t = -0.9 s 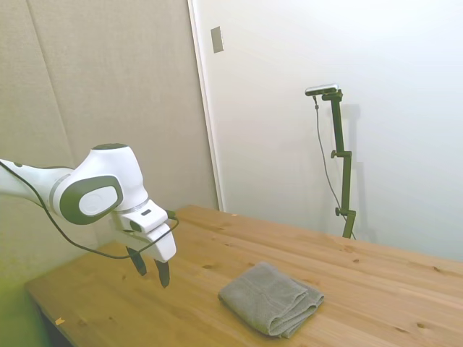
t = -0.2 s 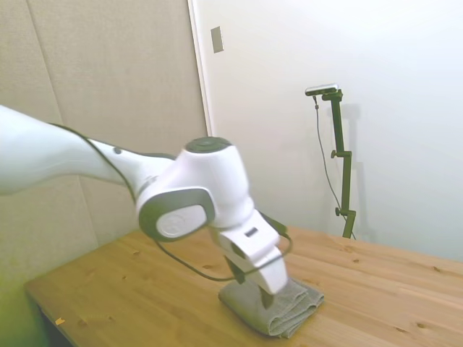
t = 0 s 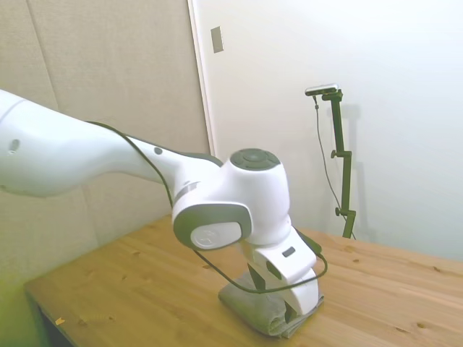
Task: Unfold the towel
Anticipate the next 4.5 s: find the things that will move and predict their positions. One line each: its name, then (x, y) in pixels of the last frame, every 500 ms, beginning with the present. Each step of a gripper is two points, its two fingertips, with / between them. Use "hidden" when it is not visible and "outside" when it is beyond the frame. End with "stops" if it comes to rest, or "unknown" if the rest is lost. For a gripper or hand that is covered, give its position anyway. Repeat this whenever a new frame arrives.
gray towel: (271, 299) (271, 299) (271, 299) (271, 299) (271, 299) (270, 298) (264, 289) (247, 281) (234, 281) (231, 283)
gripper: (290, 319)/(264, 291) (285, 334)/(260, 305) (270, 342)/(244, 310) (268, 340)/(246, 314) (262, 333)/(252, 323) (257, 311)/(256, 311) (237, 243)/(237, 243) (202, 230)/(202, 230) (182, 241)/(179, 240) (190, 244)/(176, 239)

